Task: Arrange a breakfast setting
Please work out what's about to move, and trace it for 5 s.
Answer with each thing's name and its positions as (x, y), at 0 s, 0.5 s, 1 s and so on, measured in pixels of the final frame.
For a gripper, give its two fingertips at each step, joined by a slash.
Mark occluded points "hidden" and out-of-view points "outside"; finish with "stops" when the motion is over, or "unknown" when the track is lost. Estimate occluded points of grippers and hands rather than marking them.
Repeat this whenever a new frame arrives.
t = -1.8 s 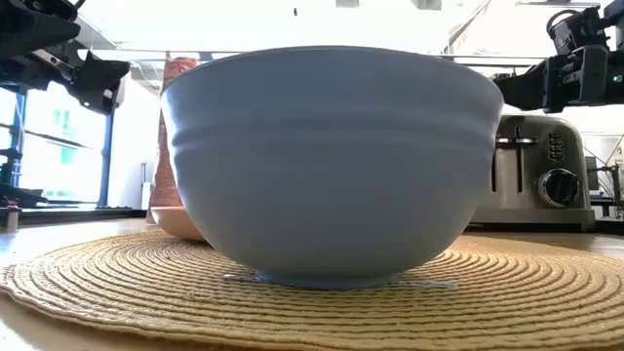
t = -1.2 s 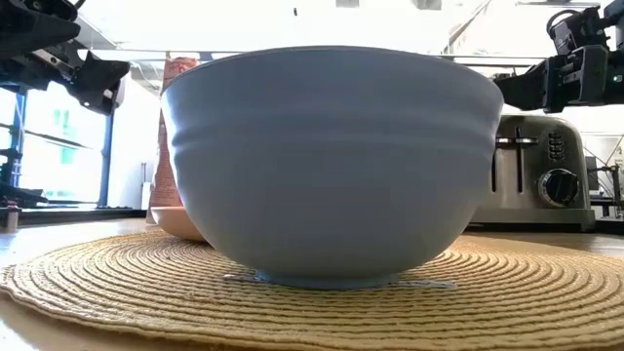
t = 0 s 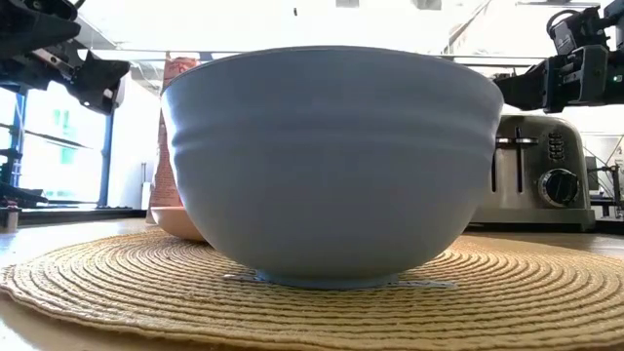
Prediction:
robot's left gripper: (128, 67)/(81, 31) (130, 62)/(90, 16) (159, 42)/outside (167, 78)/(174, 45) (134, 133)/(151, 111) (135, 141)/(153, 128) (134, 155)/(161, 139) (142, 155)/(180, 136) (148, 164)/(189, 151) (157, 170)/(200, 160) (157, 170)/(201, 163)

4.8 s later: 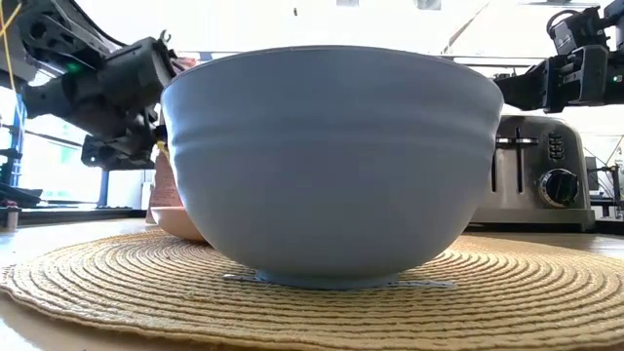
pink cereal bag: (185, 141) (185, 141) (185, 141) (186, 141) (190, 137) (196, 127) (204, 95) (212, 57) (225, 23) (251, 7) (277, 2)
robot's left gripper: (157, 165)/(200, 157) (155, 168)/(198, 162) (163, 174)/(194, 169) (171, 175)/(186, 173) (182, 169)/(184, 168) (191, 149)/(191, 149) (187, 122)/(187, 122) (188, 76)/(188, 76) (207, 11)/(207, 11) outside outside

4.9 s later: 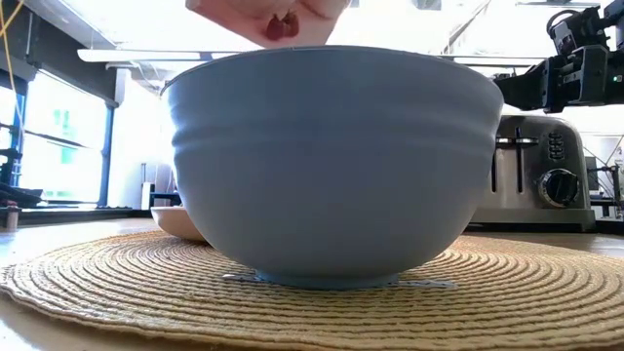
pink cereal bag: (273, 2) (294, 2) (304, 8) (298, 16) (282, 19) (255, 18) (294, 18) (249, 18) (262, 17) (266, 15) (305, 15)
robot's left gripper: outside outside outside outside outside (226, 24)/(226, 24) (243, 7)/(243, 7) outside outside outside outside

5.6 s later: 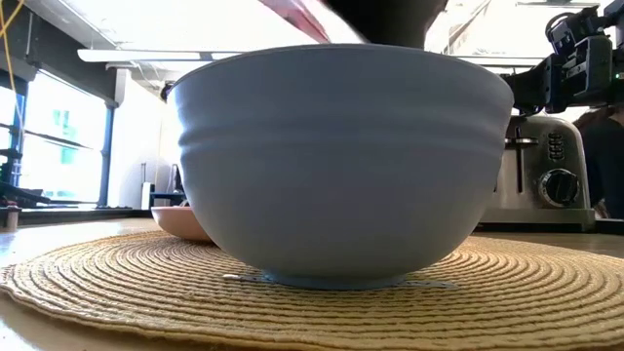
pink cereal bag: (351, 16) (316, 13) (282, 10) (270, 17) (261, 30) (241, 58) (213, 97) (199, 134) (197, 143) stops
robot's left gripper: outside outside outside outside (239, 30)/(239, 30) (220, 70)/(220, 70) (200, 105)/(200, 105) (185, 138)/(185, 138) (182, 164)/(182, 164) (179, 173)/(183, 173) (172, 183)/(184, 183)
robot's right gripper: (480, 99)/(478, 101) (480, 99)/(478, 101) (480, 99)/(478, 101) (480, 97)/(478, 99) (481, 93)/(478, 96) (480, 71)/(479, 75) stops

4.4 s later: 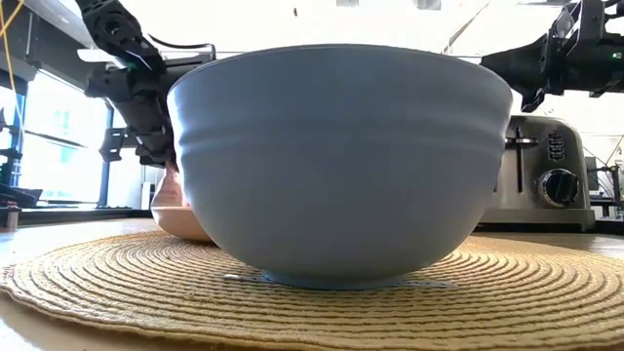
robot's left gripper: (180, 170)/(183, 170) (173, 183)/(184, 183) (165, 174)/(181, 174) (157, 190)/(174, 189) (159, 186)/(176, 183) (197, 143)/(211, 133) (261, 45)/(268, 25) outside outside outside (236, 3)/outside
robot's right gripper: (480, 71)/(478, 75) (480, 70)/(478, 75) (480, 70)/(478, 75) (480, 70)/(478, 75) (480, 70)/(478, 75) (479, 71)/(478, 77) (482, 63)/(479, 70) (501, 13)/(491, 33) outside outside/(454, 9) (423, 34)/(435, 44)

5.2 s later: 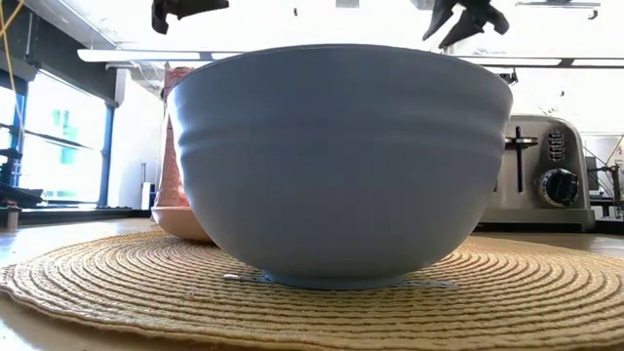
robot's left gripper: (230, 4)/outside (225, 22)/(232, 11) (225, 24)/(232, 14) (225, 24)/(232, 14) (224, 25)/(231, 15) (224, 25)/(231, 15) (224, 25)/(231, 15) (224, 25)/(231, 15) (223, 26)/(231, 16) (228, 21)/(234, 9) (232, 18)/outside
robot's right gripper: (420, 50)/(433, 58) (420, 100)/(436, 105) (426, 124)/(442, 126) (432, 132)/(448, 133) (434, 137)/(445, 138) (444, 138)/(445, 138) (444, 126)/(444, 126) (443, 84)/(443, 84) (437, 46)/(437, 46) (413, 12)/(413, 12) outside

